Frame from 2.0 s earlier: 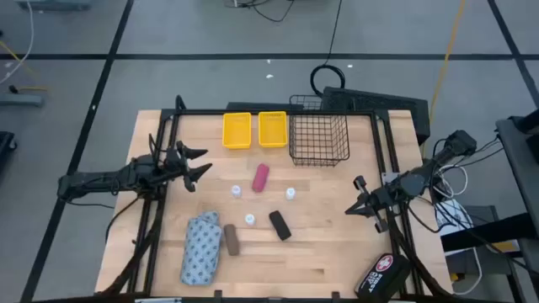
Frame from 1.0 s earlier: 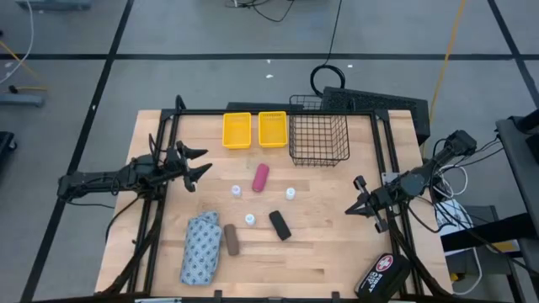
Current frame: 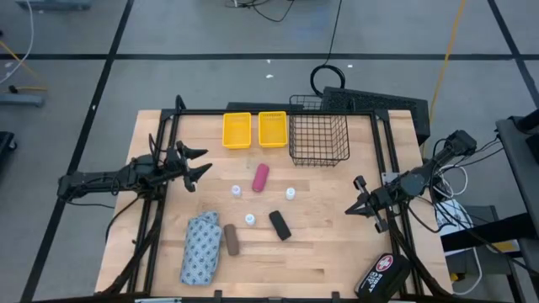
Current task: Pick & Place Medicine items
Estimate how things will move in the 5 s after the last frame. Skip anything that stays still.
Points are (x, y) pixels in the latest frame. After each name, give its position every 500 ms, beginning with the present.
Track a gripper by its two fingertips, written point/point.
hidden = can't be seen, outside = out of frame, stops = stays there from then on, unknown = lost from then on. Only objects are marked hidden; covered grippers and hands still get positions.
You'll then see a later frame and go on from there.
robot's left gripper: (209, 152)/(213, 165) (209, 152)/(213, 165) (209, 152)/(213, 165) (209, 152)/(213, 165) (209, 151)/(212, 164) (208, 150)/(212, 163) (210, 150)/(214, 163) (223, 164)/(226, 179) (228, 178)/(231, 193) (220, 176)/(224, 188) (190, 207)/(195, 212)

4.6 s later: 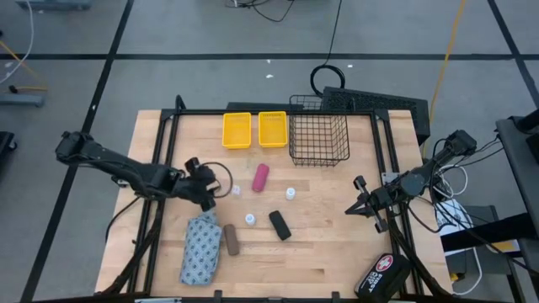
blue patterned fabric pouch: (201, 249) (201, 249) (201, 249) (205, 251) (213, 263) (215, 262) (214, 262) (209, 251) (210, 234) (220, 208) (233, 184)
robot's left gripper: (216, 176)/(220, 186) (185, 215)/(190, 219) (176, 232)/(189, 236) (190, 243)/(201, 246) (202, 256)/(211, 261) (205, 253)/(214, 258) (207, 256)/(209, 258) (205, 253)/(206, 254) (205, 236)/(204, 239) (208, 220)/(207, 224) (237, 181)/(237, 184)

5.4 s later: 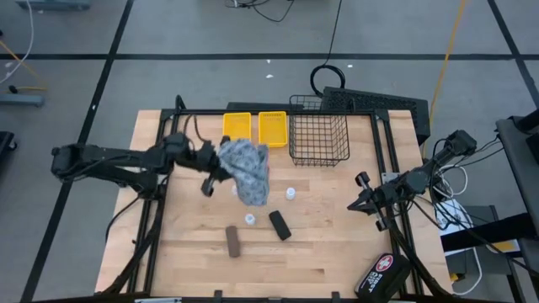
blue patterned fabric pouch: (247, 170) (253, 157) (267, 152) stops
robot's left gripper: (246, 170)/(245, 173) (253, 158)/(251, 161) (268, 153)/(267, 156) (269, 148)/(268, 151) (271, 150)/(270, 154) (271, 152)/(269, 155) (270, 152)/(269, 156) (271, 151)/(270, 155) (271, 151)/(270, 155) (271, 152)/(270, 156) (271, 156)/(270, 160)
robot's right gripper: (346, 210)/(346, 210) (343, 203)/(343, 203) (348, 164)/(348, 164) (328, 160)/(334, 147) (290, 168)/(291, 151) (278, 173)/(277, 156) (271, 173)/(270, 156) (270, 170)/(271, 152) (270, 167)/(272, 150) (270, 166)/(272, 150) (270, 161)/(271, 157)

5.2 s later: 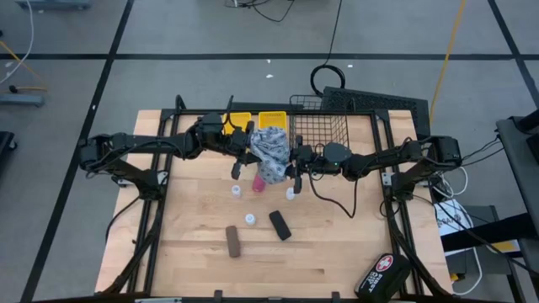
blue patterned fabric pouch: (271, 153) (271, 152) (272, 151) (287, 135) (302, 119) (311, 120) (317, 126) (315, 131) (314, 135) (317, 128) (326, 118)
robot's left gripper: (271, 156)/(270, 160) (272, 152)/(271, 158) (264, 134)/(262, 151) (231, 120)/(232, 139) (223, 123)/(228, 138) (215, 121)/(220, 136) stops
robot's right gripper: (270, 161)/(271, 157) (271, 161)/(271, 156) (271, 161)/(271, 157) (288, 143)/(289, 139) (302, 128)/(304, 125) (311, 129)/(313, 126) (314, 134)/(315, 132) (312, 140)/(313, 137) (310, 143)/(311, 141) (316, 133)/(317, 130) (326, 124)/(328, 122)

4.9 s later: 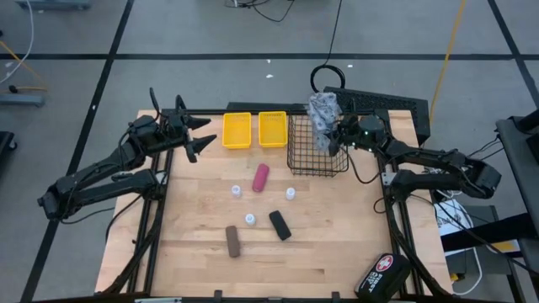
blue patterned fabric pouch: (323, 120) (336, 109) (326, 121) (322, 129) (323, 134) (323, 139) stops
black wire basket: (318, 141) (329, 137) stops
robot's left gripper: (212, 121)/(217, 135) (212, 120)/(216, 135) (212, 120)/(216, 135) (212, 120)/(216, 135) (212, 121)/(216, 135) (212, 121)/(216, 135) (210, 120)/(214, 135) (190, 119)/(195, 134) (190, 120)/(195, 134) (192, 122)/(195, 136) (193, 124)/(195, 136)
robot's right gripper: (322, 127)/(325, 125) (335, 115)/(338, 113) (320, 127)/(322, 125) (324, 140)/(327, 139) (323, 140)/(330, 137) (318, 132)/(327, 127) (321, 124)/(327, 117) (346, 150)/(344, 138) (340, 181)/(338, 175) (347, 195)/(347, 195) (348, 198)/(348, 197)

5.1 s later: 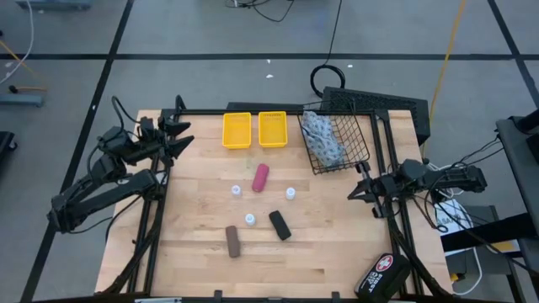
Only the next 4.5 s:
robot's left gripper: (193, 124)/(195, 136) (202, 129)/(206, 140) (218, 147)/(219, 160) (229, 173)/(231, 192) (237, 184)/(240, 201) (237, 181)/(241, 197) (234, 182)/(239, 198) (234, 184)/(238, 198) stops

